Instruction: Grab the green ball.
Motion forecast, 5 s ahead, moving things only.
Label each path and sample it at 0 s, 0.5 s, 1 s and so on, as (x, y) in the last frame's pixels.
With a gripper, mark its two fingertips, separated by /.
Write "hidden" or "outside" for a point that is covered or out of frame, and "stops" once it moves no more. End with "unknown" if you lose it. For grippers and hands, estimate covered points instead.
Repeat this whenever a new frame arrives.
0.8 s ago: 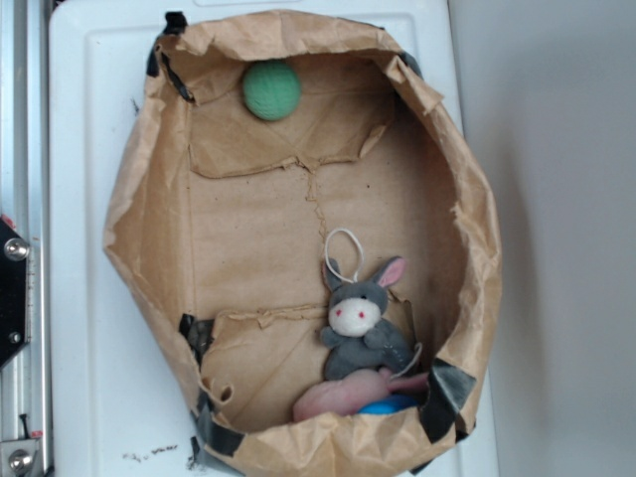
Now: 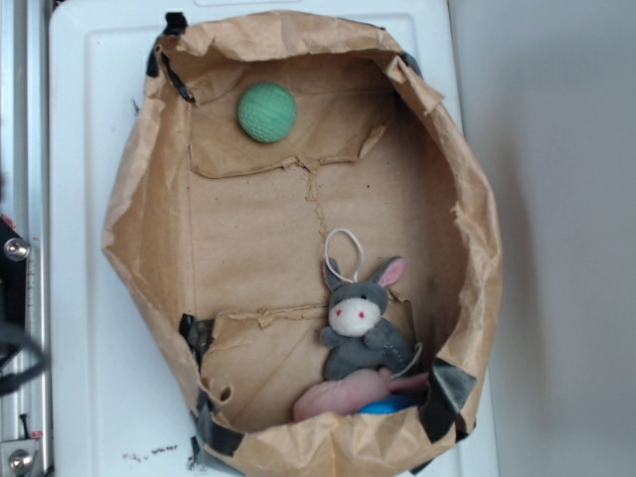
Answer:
black robot gripper: outside (185, 260)/(187, 124) (242, 246)/(229, 118) (285, 227)/(251, 113) (307, 211)/(254, 111) (310, 205)/(250, 110) (301, 202)/(240, 108) (305, 187)/(245, 97) (305, 165)/(255, 87) (293, 152)/(255, 90) (285, 144)/(255, 94)

